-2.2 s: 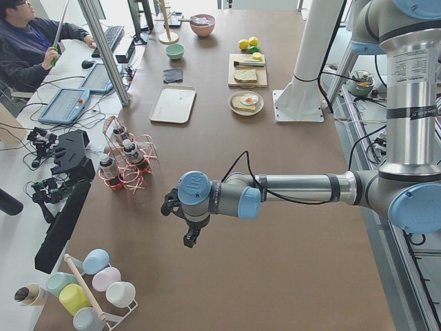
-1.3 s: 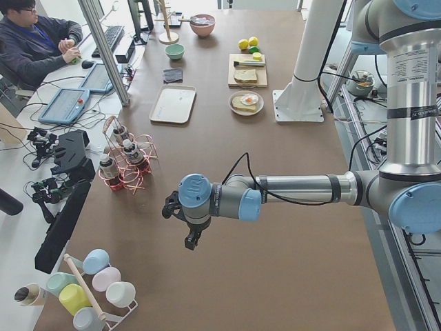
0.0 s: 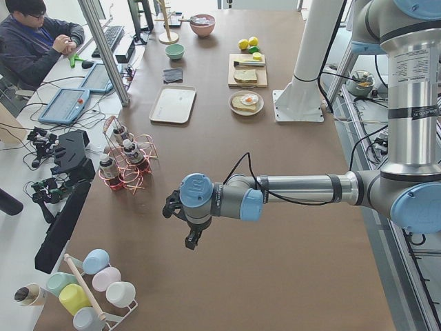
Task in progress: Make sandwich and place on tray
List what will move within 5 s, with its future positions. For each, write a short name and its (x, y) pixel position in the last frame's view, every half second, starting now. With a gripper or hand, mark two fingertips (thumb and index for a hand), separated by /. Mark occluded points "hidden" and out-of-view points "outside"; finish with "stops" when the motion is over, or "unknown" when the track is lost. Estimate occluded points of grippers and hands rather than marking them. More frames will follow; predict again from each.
robot's left gripper: (195, 243)/(206, 221) (189, 232)/(201, 210) (172, 209)/(186, 188) (167, 179)/(180, 161) (181, 160)/(189, 143) (198, 134)/(203, 118) (201, 126)/(206, 110) stops
robot's right gripper: (231, 9)/(229, 4) (228, 7)/(225, 1) (223, 4)/outside (218, 10)/(215, 5) (220, 26)/(220, 21) (227, 50)/(228, 45) (243, 62)/(242, 57) (250, 68)/(249, 65) (252, 72)/(251, 69) (252, 74)/(251, 71) (252, 74)/(252, 73)

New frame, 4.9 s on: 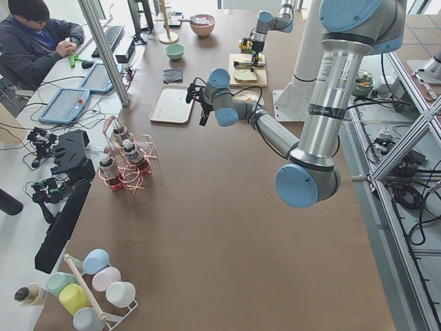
plain bread slice: (245, 76) (244, 72) (242, 69) (242, 75) (244, 86) (245, 93) (245, 94) (245, 95) stops
robot's right gripper: (252, 74)/(252, 73) (252, 72)/(252, 72) (250, 65)/(250, 65) (248, 71)/(248, 71) (252, 86)/(252, 85) (256, 91)/(256, 91) (256, 93)/(256, 93) (254, 93)/(254, 93) stops

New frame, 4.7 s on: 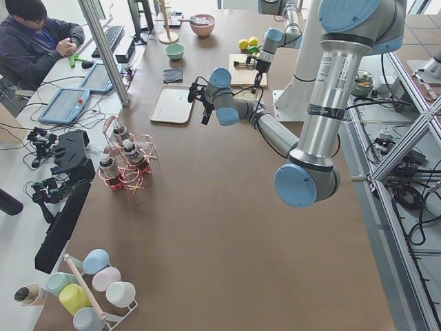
plain bread slice: (245, 97) (245, 99) (245, 99) (245, 99) (245, 99) (245, 99) (245, 99) (245, 98) (245, 97) (230, 95) (209, 92)
round white plate: (246, 103) (246, 103) (246, 103) (246, 103) (246, 103) (246, 103) (246, 103) (246, 102) (245, 101) (231, 98) (210, 95)
bread slice with fried egg: hidden hidden hidden hidden (245, 102) (245, 102) (245, 102) (245, 101) (245, 100) (230, 98) (209, 95)
robot's left gripper: (204, 123)/(208, 107) (205, 123)/(210, 107) (217, 120)/(220, 105) (235, 117)/(236, 103) (242, 118)/(243, 105) (242, 118)/(243, 109) (242, 118)/(242, 113) (244, 118)/(244, 113) (245, 114)/(245, 113) (239, 108)/(239, 108) (218, 106)/(218, 106)
robot's right gripper: (253, 95)/(253, 95) (244, 90)/(244, 87) (223, 72)/(224, 65) (214, 47)/(213, 39) (219, 27)/(216, 20) (222, 21)/(219, 14) (222, 20)/(219, 13) (222, 20)/(219, 13) (222, 19)/(219, 13) (224, 19)/(222, 12) (227, 12)/(226, 6)

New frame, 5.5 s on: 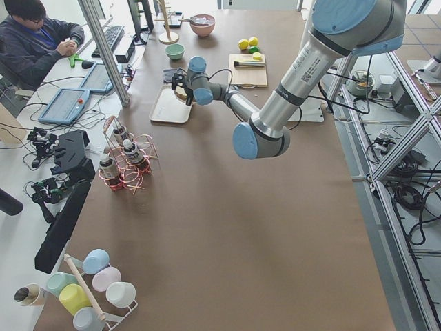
plain bread slice: (188, 89) (179, 94) (172, 97) stops
round white plate: (189, 92) (180, 97) (173, 101) stops
bread slice with fried egg: (188, 92) (179, 97) (172, 101) stops
robot's left gripper: (188, 104)/(188, 104) (169, 103)/(169, 103) (165, 107)/(166, 104) (166, 112)/(171, 100) (184, 120)/(189, 106) (192, 153)/(200, 137) (186, 195)/(197, 177) (183, 213)/(198, 194) (189, 240)/(205, 220) (195, 243)/(209, 222) (197, 243)/(210, 221)

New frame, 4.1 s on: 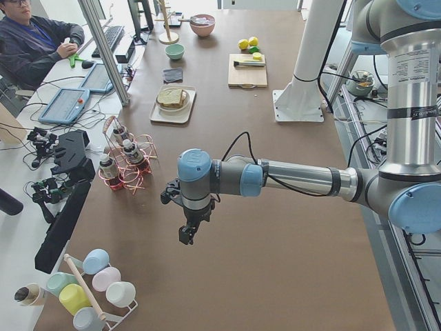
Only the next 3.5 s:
hand on the left: (72, 43)/(77, 47) (72, 43)/(77, 47) (72, 43)/(77, 47) (72, 43)/(77, 47) (71, 45)/(76, 48) (69, 47)/(72, 52) (70, 52)/(73, 56) (71, 56)/(74, 60)
hand on the right: (69, 43)/(70, 50) (69, 43)/(70, 50) (69, 43)/(70, 50) (69, 43)/(70, 50) (71, 41)/(73, 48) (77, 37)/(80, 42) (82, 36)/(85, 40) (87, 35)/(91, 39)

